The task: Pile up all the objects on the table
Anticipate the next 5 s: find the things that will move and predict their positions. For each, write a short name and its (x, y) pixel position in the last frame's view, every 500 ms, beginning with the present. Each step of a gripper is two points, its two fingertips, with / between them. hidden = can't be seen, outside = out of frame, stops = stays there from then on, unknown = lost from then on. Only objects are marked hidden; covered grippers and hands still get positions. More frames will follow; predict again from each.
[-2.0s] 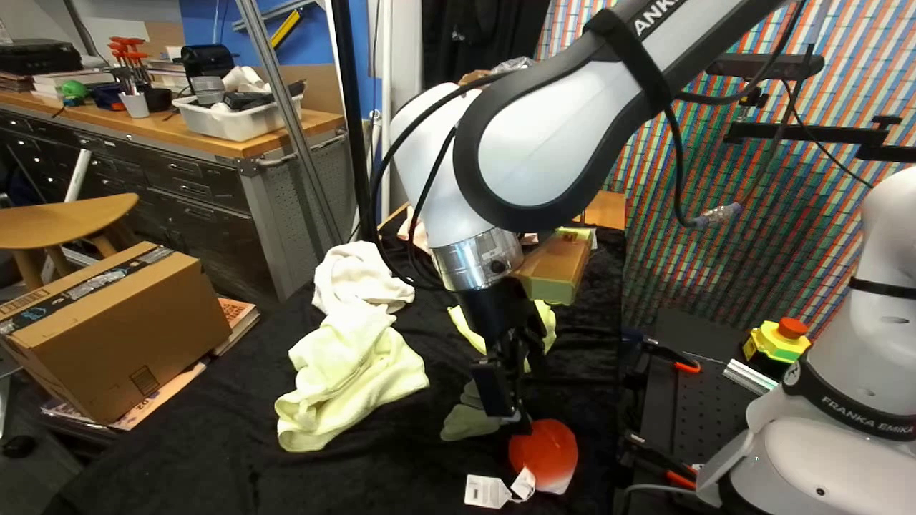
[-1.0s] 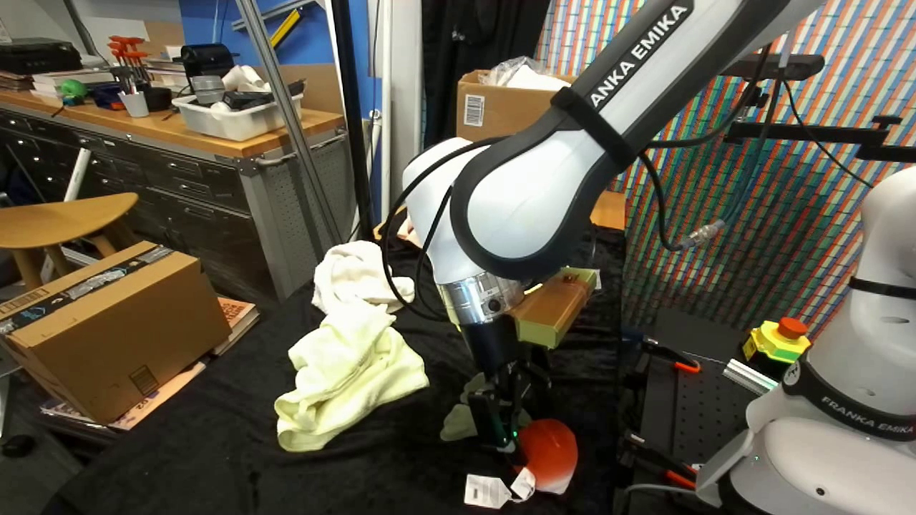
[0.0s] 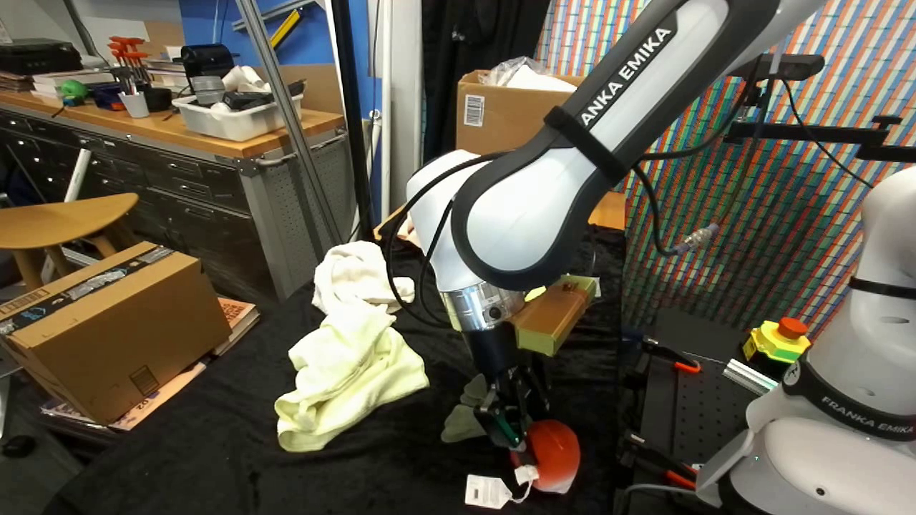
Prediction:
red plush radish with green leaves: (520, 438) (514, 427) (495, 362) (474, 274) (474, 220) (488, 224) (492, 237) stops
gripper: (545, 430)/(530, 458) (536, 431)/(532, 439) (513, 360)/(510, 365) (490, 261)/(487, 264) (486, 214)/(482, 217) (504, 228)/(500, 231) (508, 244)/(503, 247) (507, 248)/(499, 253) (512, 235)/(487, 251) (513, 227)/(482, 248) (515, 260)/(484, 285)

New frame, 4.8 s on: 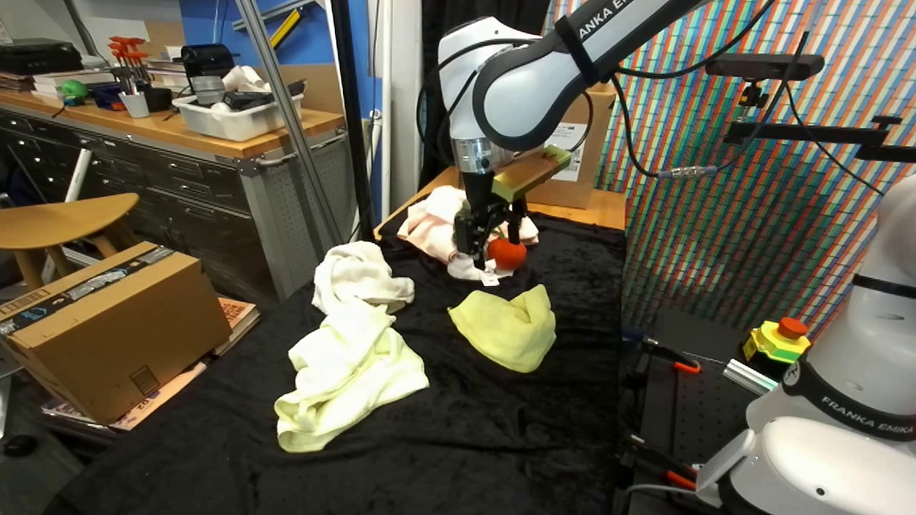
bright yellow cloth: (507, 326) (507, 327) (508, 329) (508, 330) (508, 330) (501, 307) (493, 279) (484, 252) (473, 241) stops
gripper: (513, 242)/(482, 266) (527, 282)/(495, 310) (539, 303)/(504, 330) (544, 316)/(509, 343) (546, 315)/(516, 340) (541, 320)/(530, 330) (527, 296)/(523, 299) (506, 248)/(502, 250) (490, 235)/(486, 237) (496, 239)/(492, 241) (495, 243)/(486, 248)

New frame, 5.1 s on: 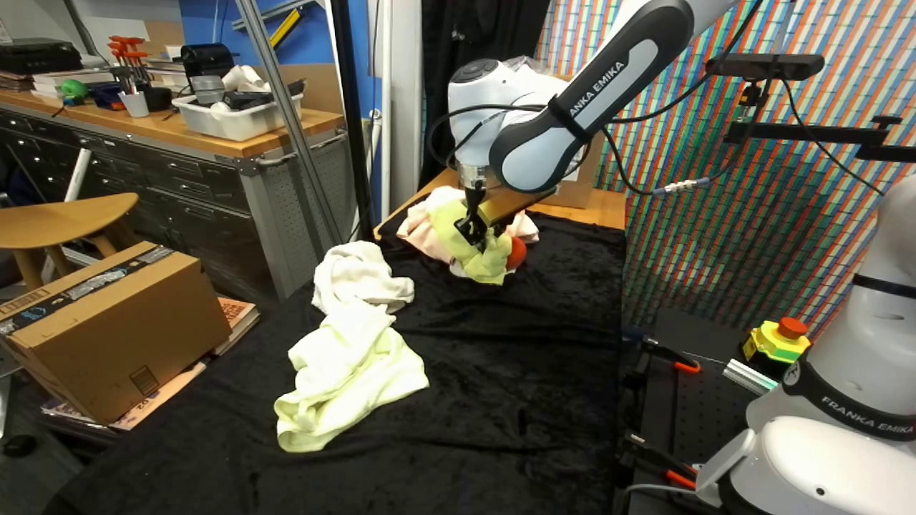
bright yellow cloth: (472, 243) (471, 252) (458, 276) stops
gripper: (497, 241)/(483, 250) (504, 225)/(472, 246) (486, 210)/(452, 235) (450, 224)/(418, 254) (402, 242)/(370, 271) (372, 250)/(341, 278) (361, 259)/(332, 286) (364, 260)/(337, 287) (364, 262)/(340, 287) (359, 273)/(350, 282) (352, 266)/(348, 269)

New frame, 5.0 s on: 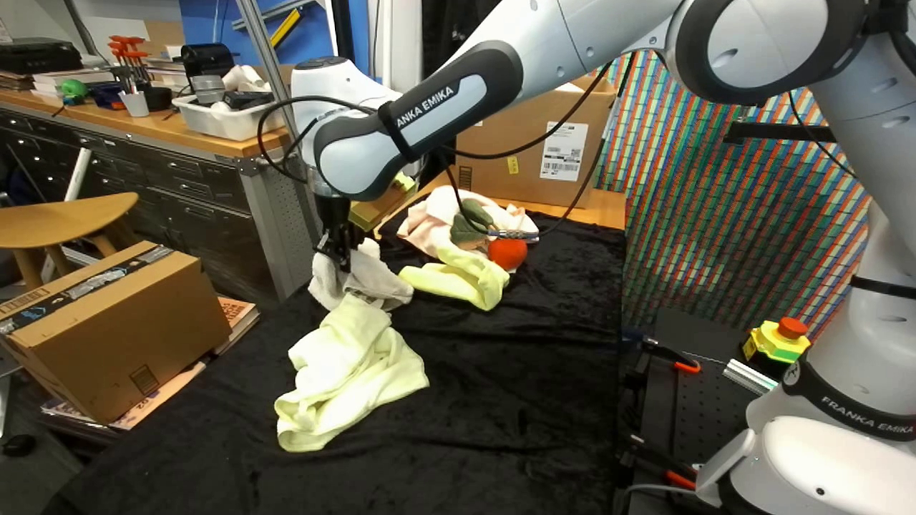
white cloth: (358, 279) (360, 259) (406, 225) (432, 227) (450, 243) (463, 253) stops
gripper: (352, 266)/(348, 269) (360, 232)/(356, 235) (406, 194)/(402, 196) (450, 197)/(446, 199) (471, 242)/(468, 245) (478, 254)/(475, 257) (479, 229)/(462, 246) (464, 197)/(435, 224) (422, 233)/(395, 269) (384, 276)/(355, 319) (370, 293)/(340, 335)

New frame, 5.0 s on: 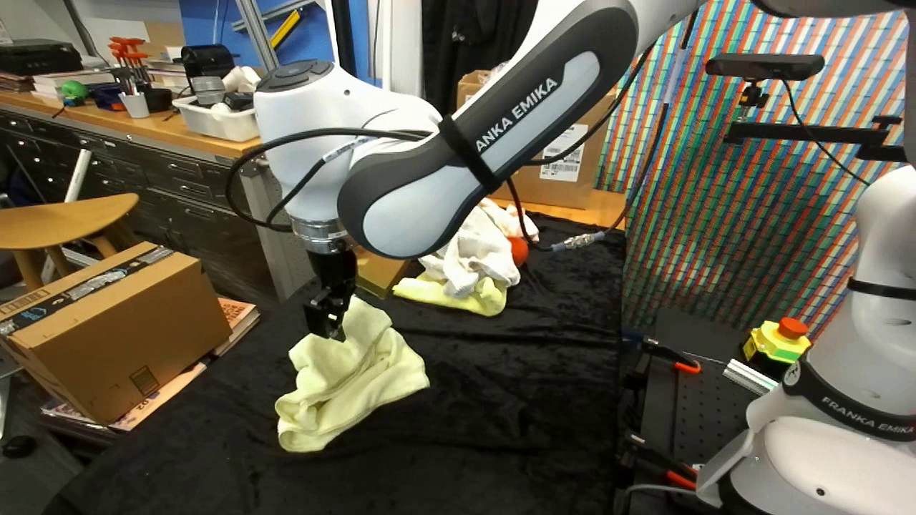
pale yellow towel: (346, 373) (346, 374) (347, 376) (348, 375) (350, 368) (355, 338) (376, 283) (416, 225) (437, 211) (437, 224) (437, 230)
gripper: (370, 293)/(340, 335) (372, 303)/(342, 343) (369, 308)/(340, 345) (359, 322)/(347, 337) (349, 320)/(347, 322) (347, 274)/(345, 275) (383, 212)/(381, 214) (437, 153)/(435, 154) (471, 141)/(467, 142) (496, 140)/(468, 149) (517, 150)/(479, 169)

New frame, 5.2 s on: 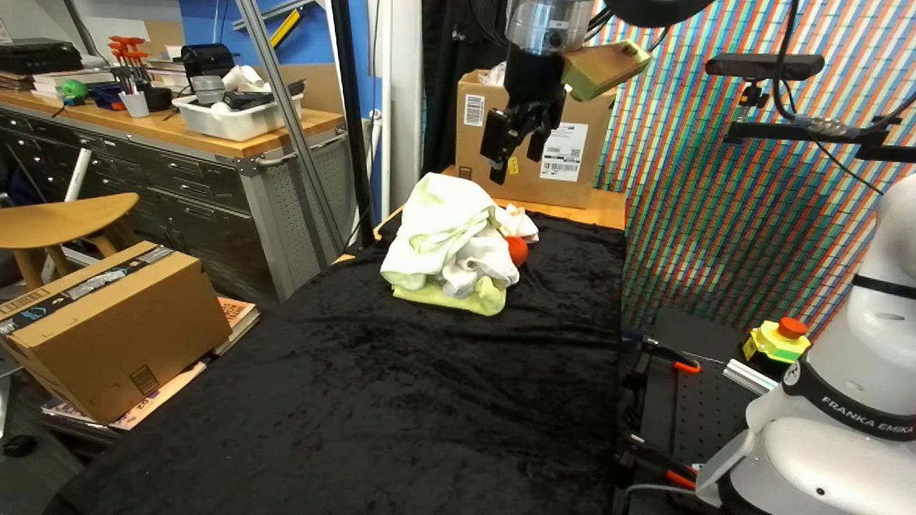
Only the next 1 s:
gripper: (531, 157)/(497, 179) (603, 147)/(587, 172) (640, 151)/(636, 178)

